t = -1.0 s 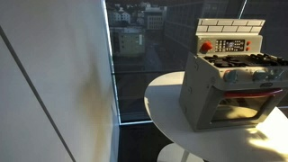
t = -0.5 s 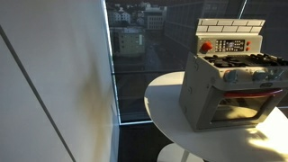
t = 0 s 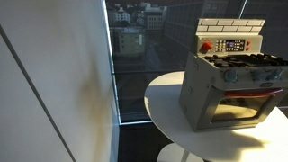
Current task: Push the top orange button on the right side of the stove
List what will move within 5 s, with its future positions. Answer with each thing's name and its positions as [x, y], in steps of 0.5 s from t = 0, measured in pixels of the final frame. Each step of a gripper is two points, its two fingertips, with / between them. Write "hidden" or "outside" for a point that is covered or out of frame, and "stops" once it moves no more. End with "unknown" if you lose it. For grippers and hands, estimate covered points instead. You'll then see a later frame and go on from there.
black robot gripper: outside outside outside outside [284, 43]/[286, 45] [275, 44]/[286, 45] [270, 43]/[286, 44] [267, 43]/[286, 44] [265, 43]/[285, 44] [263, 43]/[284, 45] [262, 44]/[282, 46]

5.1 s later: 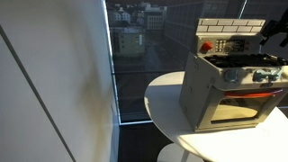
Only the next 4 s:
black robot gripper: [261, 44]/[282, 46] [259, 44]/[279, 46] [257, 44]/[277, 46] [255, 45]/[274, 46] [254, 45]/[272, 46] [255, 45]/[273, 47] [259, 47]/[278, 48] [268, 47]/[285, 49] [284, 46]/[286, 48]

